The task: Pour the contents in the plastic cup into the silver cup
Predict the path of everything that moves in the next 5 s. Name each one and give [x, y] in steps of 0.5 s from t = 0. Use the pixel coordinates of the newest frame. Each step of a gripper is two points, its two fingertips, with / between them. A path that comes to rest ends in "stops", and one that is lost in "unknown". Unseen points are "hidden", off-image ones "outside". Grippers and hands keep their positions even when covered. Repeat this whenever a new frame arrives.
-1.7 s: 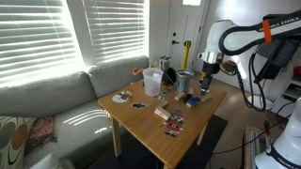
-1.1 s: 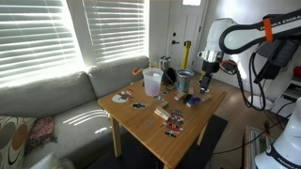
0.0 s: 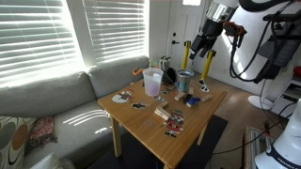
translucent plastic cup: [153, 82] [153, 82] [153, 82] [153, 82] [153, 82] [153, 81] [156, 76] [161, 68] [164, 65] stops
small purple ball: [154, 89] [154, 89] [154, 89] [154, 89] [154, 89] [154, 89] [156, 84] [159, 76] stops
gripper: [201, 57]/[192, 58] [195, 55]/[186, 56] [168, 57]/[157, 58] [154, 67]/[144, 70] [153, 77]/[145, 80] [151, 81]/[148, 82] [153, 73]/[153, 73] [159, 60]/[159, 60] [164, 60]/[164, 60] [163, 59]/[163, 59] [168, 60]/[168, 60]

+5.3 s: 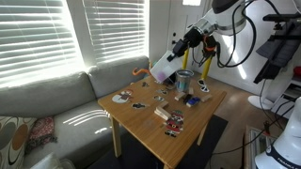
translucent plastic cup: [166, 67] [171, 69] [176, 69] [180, 69] [181, 68] [181, 67] stops
small purple ball: [161, 76] [167, 79] [171, 79] [175, 79] [176, 78] [175, 77] [174, 75] [175, 74] [175, 73] hidden hidden
gripper: [169, 61]/[169, 61] [174, 64]/[174, 64] [186, 63]/[187, 63] [192, 63]/[192, 63] stops

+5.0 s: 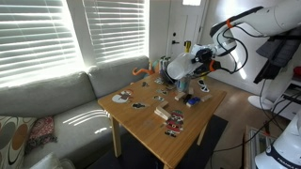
translucent plastic cup: [182, 66] [179, 56] [173, 59] [168, 62] [163, 65] [162, 67] [163, 74] [162, 77] [161, 81] [158, 84] [155, 85]
gripper: [192, 63]/[193, 63] [189, 53]/[190, 52] [177, 50]/[177, 50] [168, 59]/[168, 59] [166, 61]/[166, 61] [165, 63]/[166, 63] [164, 71]/[164, 71] [161, 75]/[160, 75] [159, 78]/[158, 78] [154, 81]/[154, 81] [152, 82]/[151, 83]

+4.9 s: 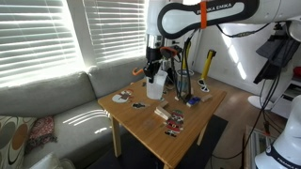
silver cup: [184, 80] [184, 80] [184, 80] [184, 80] [184, 80] [184, 80] [184, 80] [184, 80] [185, 73] [185, 67] [182, 62]
gripper: [152, 82]/[152, 82] [153, 75]/[148, 78] [166, 52]/[157, 55] [174, 57]/[166, 60] [176, 60]/[168, 63] [180, 63]/[172, 66] [187, 66]/[181, 69] [187, 72]/[183, 73] [185, 74]/[184, 75] [187, 68]/[187, 68] [190, 51]/[190, 51]

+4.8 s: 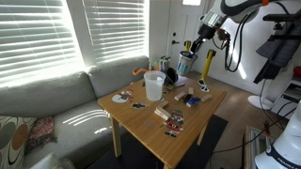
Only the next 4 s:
silver cup: [186, 63] [177, 60] [169, 56] [162, 63] [158, 62] [156, 66] [152, 78] [150, 85] [150, 85]
gripper: [190, 58]/[190, 58] [187, 46]/[186, 46] [174, 51]/[174, 51] [167, 57]/[167, 57] [164, 57]/[163, 57] [160, 60]/[160, 60] [159, 65]/[159, 65] [161, 64]/[157, 64] [164, 56]/[156, 55]

